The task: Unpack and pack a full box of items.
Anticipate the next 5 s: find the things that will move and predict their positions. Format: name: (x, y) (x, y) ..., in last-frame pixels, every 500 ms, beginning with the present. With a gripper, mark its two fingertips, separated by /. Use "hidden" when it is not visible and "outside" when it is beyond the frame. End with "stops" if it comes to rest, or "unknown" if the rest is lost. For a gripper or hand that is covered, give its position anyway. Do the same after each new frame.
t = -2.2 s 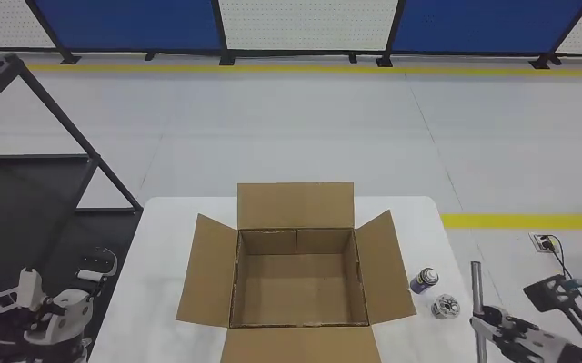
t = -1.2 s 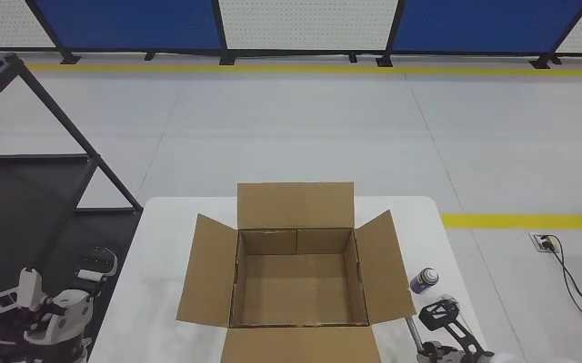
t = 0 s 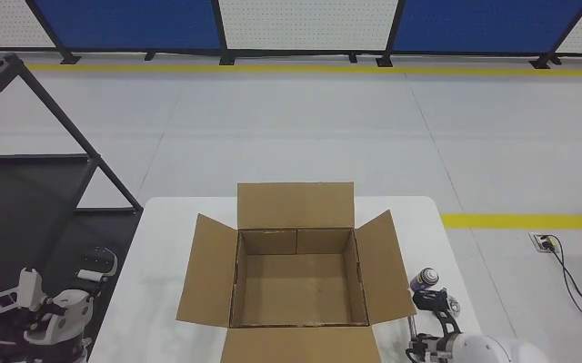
robot's left gripper: (104, 249)/(23, 274) (104, 249)/(23, 274) (104, 249)/(23, 274) (104, 249)/(23, 274) (104, 249)/(23, 274) (104, 249)/(23, 274) (104, 249)/(23, 274) (117, 242)/(12, 281) (126, 260)/(14, 307) (113, 251)/outside (112, 251)/outside
robot's right gripper: (413, 346)/(415, 346) (411, 344)/(413, 345) (407, 344)/(415, 345) (398, 340)/(427, 345) (407, 337)/(437, 341) (448, 321)/(493, 316) (450, 322)/(489, 312) (471, 351)/(473, 285) outside/(466, 291) outside/(479, 316) outside/(499, 340)

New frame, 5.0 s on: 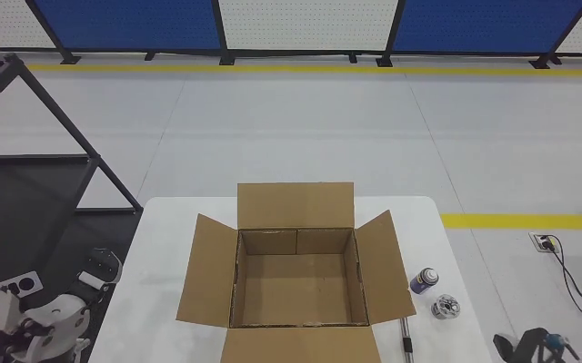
metal rod with black band: (407, 345) (407, 345) (407, 345) (407, 345) (407, 345) (407, 345) (407, 345) (406, 345) (403, 344) (410, 348) (457, 329)
robot's right gripper: outside/(499, 340) outside/(493, 342) outside/(470, 355) outside/(461, 357) outside/(442, 354) (391, 352)/(427, 347) (394, 346)/(420, 345) (395, 345)/(414, 344) (400, 345)/(410, 345) (404, 342)/(409, 342) (443, 337)/(448, 338)

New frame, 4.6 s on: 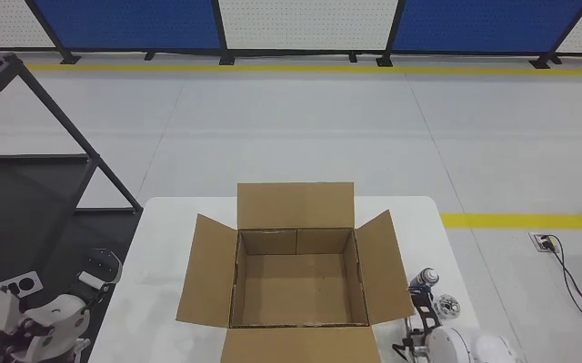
metal rod with black band: (412, 349) (469, 323) (497, 285) (483, 251) (450, 251) (386, 249) (322, 247) (305, 257) (299, 270) (299, 276) (299, 282)
robot's left gripper: (112, 251)/outside (112, 251)/outside (112, 251)/outside (112, 251)/outside (108, 245)/(4, 276) (73, 254)/outside (72, 254)/outside (85, 256)/outside stops
robot's right gripper: (408, 341)/(413, 341) (454, 334)/(460, 334) (506, 271)/(511, 269) (480, 250)/(485, 247) (441, 240)/(446, 235) (322, 245)/(324, 238) (310, 249)/(312, 243) (289, 250)/(289, 244) (284, 270)/(284, 265) (292, 278)/(293, 274) (295, 282)/(295, 277)

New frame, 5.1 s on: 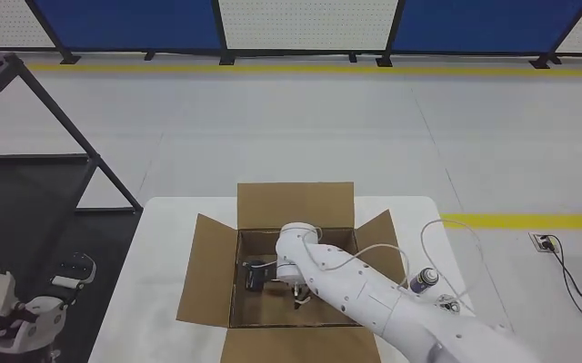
round silver metal part: (446, 307) (446, 307) (446, 307) hidden (446, 307) (446, 307) (446, 307) (446, 307) (446, 307) (446, 307) (441, 275)
robot's right gripper: (296, 283)/(296, 279) (295, 286)/(295, 275) (287, 262)/(289, 251) (306, 257)/(308, 252) (359, 279)/(401, 217) (409, 287)/(465, 234) (416, 281)/(475, 233) (453, 318)/(507, 284) (427, 324)/(470, 297) (426, 315)/(462, 298) (457, 288)/(477, 282)

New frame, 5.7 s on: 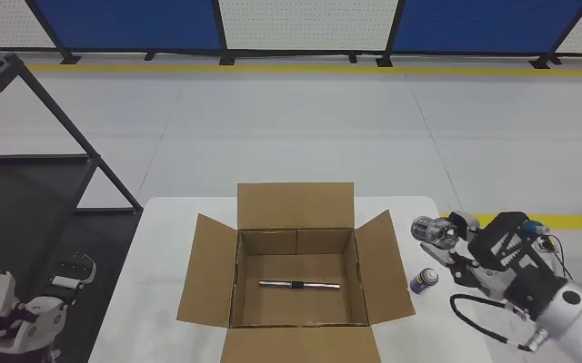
round silver metal part: (434, 231) hidden hidden hidden (290, 289) stops
robot's right gripper: (422, 242)/(446, 219) (304, 281)/(320, 256) (303, 279)/(320, 255) (280, 299)/(290, 275) (276, 299)/(285, 277) (278, 302)/(286, 281) (277, 306)/(288, 278) (271, 303)/(287, 266) (299, 300)/(328, 245) (401, 273)/(459, 222) (416, 311)/(462, 279)

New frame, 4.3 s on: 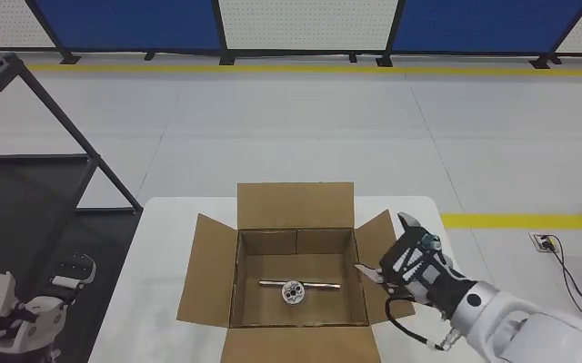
blue spray can: hidden (424, 280) (424, 280) (425, 279) (426, 278) (430, 276) (446, 272) (425, 270) (363, 267) (311, 265) (302, 263)
robot's right gripper: (353, 272)/(402, 215) (433, 303)/(490, 267) (403, 298)/(446, 280) (403, 293)/(446, 279) (400, 286)/(439, 278) (429, 274)/(441, 273) (473, 263)/(487, 258) (397, 293)/(410, 274) (309, 313)/(320, 295) (295, 270)/(308, 259) (293, 274)/(306, 263)

